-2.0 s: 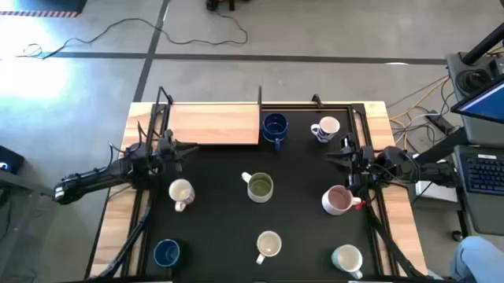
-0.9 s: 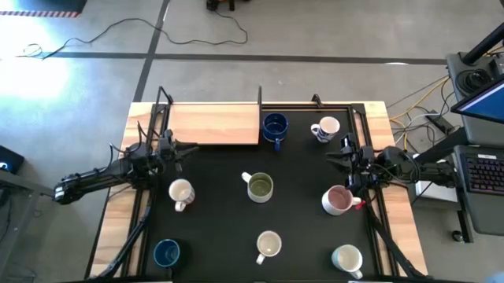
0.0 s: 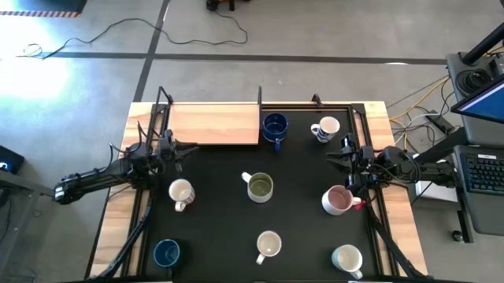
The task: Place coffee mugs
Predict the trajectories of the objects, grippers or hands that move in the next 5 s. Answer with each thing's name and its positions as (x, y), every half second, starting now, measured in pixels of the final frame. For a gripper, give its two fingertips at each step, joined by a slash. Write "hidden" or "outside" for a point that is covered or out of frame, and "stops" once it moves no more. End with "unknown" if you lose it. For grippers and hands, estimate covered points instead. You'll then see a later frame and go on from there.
right gripper: (326, 154)/(326, 159) (326, 154)/(326, 159) (326, 154)/(326, 159) (326, 154)/(326, 159) (326, 152)/(326, 158) (329, 148)/(328, 154) (329, 138)/(327, 143) (328, 130)/(325, 134) (331, 128)/(326, 133) stops

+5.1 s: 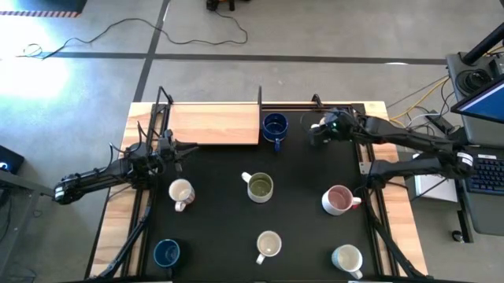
white mug with blue pattern: (326, 130) (326, 130) (326, 130) (326, 130) (322, 132) (315, 137) (292, 150) (267, 153) (252, 147) (242, 139) (242, 133)
right gripper: (332, 127)/(324, 134) (329, 127)/(321, 134) (326, 128)/(319, 134) (325, 129)/(318, 134) (321, 131)/(316, 136) (314, 136)/(311, 139) (294, 146)/(291, 150) (269, 148)/(267, 152) (254, 143)/(252, 147) (243, 136)/(242, 141) (243, 131)/(241, 136)

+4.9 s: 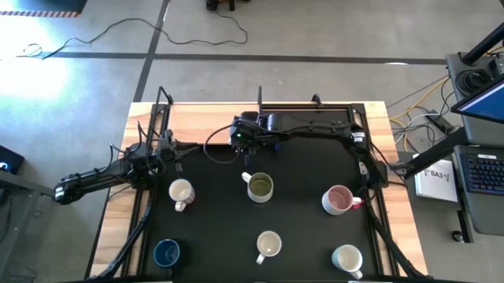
left gripper: (198, 144)/(198, 147) (198, 144)/(198, 147) (198, 144)/(198, 147) (198, 144)/(198, 147) (198, 144)/(198, 147) (198, 144)/(198, 147) (194, 138)/(195, 142) (202, 139)/(202, 143) (222, 142)/(224, 147) (228, 140)/(231, 145) (233, 136)/(239, 145)
right gripper: (243, 132)/(241, 137) (243, 129)/(242, 134) (243, 128)/(242, 134) (244, 127)/(242, 136) (246, 125)/(244, 135) (257, 120)/(256, 130) (268, 122)/(268, 133) (276, 123)/(276, 134) (289, 130)/(290, 141) (292, 133)/(293, 143) (295, 137)/(296, 147)

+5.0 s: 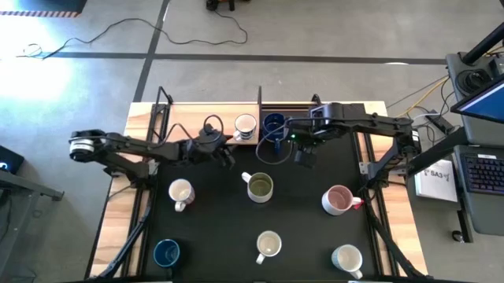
left gripper: (233, 136)/(239, 145) (232, 133)/(240, 141) (232, 131)/(238, 139) (232, 130)/(237, 136) (233, 128)/(238, 133) (234, 129)/(239, 133) (235, 129)/(239, 132) (235, 130)/(239, 133) (234, 131)/(238, 134) (236, 134)/(239, 137) (240, 133)/(242, 138)
right gripper: (295, 137)/(296, 147) (298, 136)/(299, 146) (298, 135)/(299, 145) (298, 135)/(299, 145) (298, 135)/(299, 145) (298, 135)/(299, 145) (298, 135)/(299, 145) (298, 135)/(299, 145) (298, 135)/(299, 145) (299, 134)/(300, 145) (314, 127)/(313, 137)

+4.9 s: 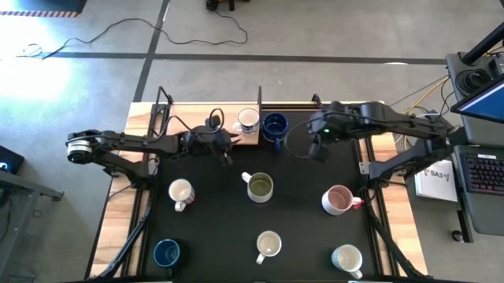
white mug with blue pattern: (247, 122) (247, 122) (247, 122) (247, 121) (245, 114) (244, 108) stops
left gripper: (239, 134)/(242, 139) (243, 127)/(245, 132) (249, 123)/(250, 128) (247, 120)/(250, 127) (245, 114)/(250, 121) (244, 108)/(250, 115) (249, 105)/(254, 112) stops
right gripper: (311, 128)/(310, 138) (327, 123)/(322, 132) (335, 128)/(328, 137) stops

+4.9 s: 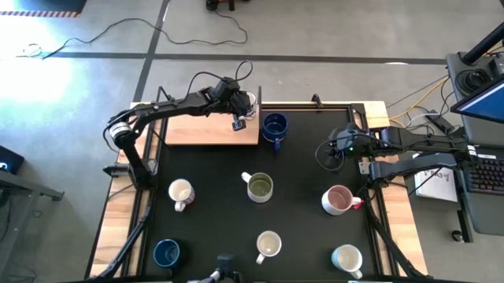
dark blue mug: (275, 129) (275, 129) (275, 129) (275, 129) (275, 129) (275, 129) (275, 129) (274, 129) (273, 131) (274, 143) (274, 155)
left gripper: (248, 102)/(252, 109) (250, 103)/(254, 110) (245, 110)/(249, 118) (241, 116)/(245, 125) (236, 130)/(238, 139) (232, 147)/(232, 155) (232, 151)/(233, 158) (229, 152)/(229, 159) stops
right gripper: (335, 129)/(329, 138) (335, 129)/(329, 138) (333, 128)/(327, 137) (331, 127)/(324, 136) (320, 128)/(312, 137) (299, 132)/(288, 141) (289, 136)/(276, 145) (283, 139)/(275, 145) (281, 142)/(277, 146) (284, 150)/(281, 154) (288, 158)/(285, 162)

